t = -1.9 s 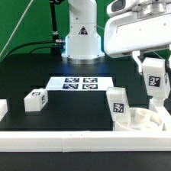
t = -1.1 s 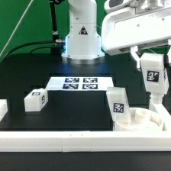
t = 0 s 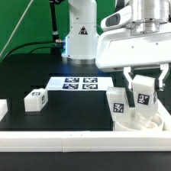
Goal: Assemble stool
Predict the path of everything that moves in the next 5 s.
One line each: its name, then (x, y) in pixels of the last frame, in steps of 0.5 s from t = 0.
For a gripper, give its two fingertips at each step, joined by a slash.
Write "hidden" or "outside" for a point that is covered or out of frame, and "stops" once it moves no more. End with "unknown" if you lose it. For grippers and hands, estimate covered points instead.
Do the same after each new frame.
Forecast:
white stool leg: (145, 98) (148, 103) (148, 105) (145, 106) (145, 106) stops
white stool leg: (119, 107) (119, 107) (117, 107) (115, 107) stops
round white stool seat: (138, 123) (138, 123) (136, 123) (134, 123) (133, 123) stops
gripper: (138, 90)/(156, 90) (143, 95)/(160, 94) (141, 99)/(159, 99) (138, 100)/(156, 99) (130, 100)/(164, 100) (131, 84)/(167, 83) (124, 71)/(160, 69) (115, 73)/(150, 75) (127, 76)/(163, 77) (133, 79)/(166, 77) (141, 87)/(158, 82)

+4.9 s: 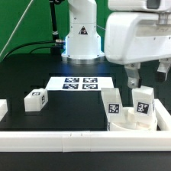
white stool leg: (144, 106) (144, 106) (144, 106) (142, 106) (136, 106) (136, 106) (138, 107) (145, 108) (149, 108) (154, 110) (155, 110)
white stool leg: (114, 107) (114, 107) (114, 107) (113, 106) (110, 104) (113, 103) (114, 103) (119, 103) (119, 104) (119, 104) (118, 106)
round white stool seat: (132, 123) (132, 123) (132, 123) (131, 123) (129, 124) (131, 124) (132, 124) (138, 123) stops
gripper: (137, 86)/(158, 81) (142, 89)/(151, 83) (145, 104)/(155, 95) (146, 102)/(152, 97) (135, 102)/(146, 99) (130, 102)/(148, 101) (129, 101)/(148, 103) (137, 101)/(151, 106) (140, 100)/(150, 106) (152, 101)/(149, 106) (155, 100)/(151, 106)

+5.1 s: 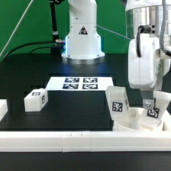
white stool leg: (155, 110) (155, 110) (155, 110) (155, 110) (155, 110) (155, 110) (155, 110) (155, 111) (153, 111) (149, 112) (148, 111)
gripper: (155, 99)/(152, 106) (152, 83)/outside (146, 85)/outside (145, 89)/outside (150, 94)/outside (145, 96)/(165, 91) (147, 103)/(163, 96) (148, 101)/(161, 99) (146, 102)/(164, 104) (145, 101)/(163, 105) (146, 101)/(160, 106)

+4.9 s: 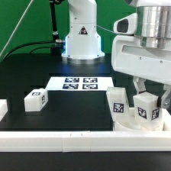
white stool leg: (147, 111) (149, 110) (154, 107) (146, 108) (146, 108) (146, 108) (146, 108) (146, 108) (146, 108) (147, 108) (151, 108)
white stool leg: (119, 107) (119, 107) (123, 104) (118, 108) stops
gripper: (145, 101)/(160, 106) (155, 100)/(158, 106) (164, 101)/(163, 107) (165, 91)/outside (161, 84)/outside (152, 85)/outside (150, 87)/outside (149, 88)/(169, 82) (141, 94)/(160, 88) (141, 106)/(160, 99) (144, 104)/(157, 102)

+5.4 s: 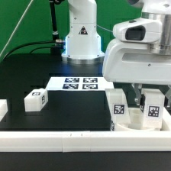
white stool leg: (153, 110) (153, 111) (154, 111) (156, 111) (158, 110) stops
white stool leg: (118, 108) (118, 106) (118, 107) (119, 107) (122, 109) (122, 109) stops
gripper: (143, 104)/(161, 106) (147, 105)/(162, 110) (150, 104)/(161, 110) (159, 104)/(158, 110) (163, 104)/(160, 111) (166, 105)/(159, 109) (166, 104)/(160, 108) (167, 96)/(163, 102) (167, 81)/outside (158, 83)/outside (153, 85)/outside

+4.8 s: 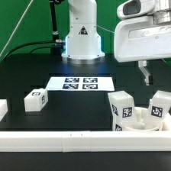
white stool leg: (158, 110) (158, 110) (158, 110) (158, 110) (158, 110) (156, 109) (149, 111) (138, 113) (127, 112) (121, 111) (120, 111)
white stool leg: (123, 110) (123, 110) (123, 110) (123, 110) (123, 110) (122, 104) (121, 100) (124, 100) (131, 99) (136, 99) (138, 99)
gripper: (155, 84)/outside (155, 87)/outside (151, 87)/outside (157, 95)/outside (158, 105)/outside (159, 104)/(169, 100) (138, 106)/(155, 106) (126, 105)/(145, 108) (119, 102)/(132, 107) (114, 98)/(119, 103) (112, 95)/(122, 104)

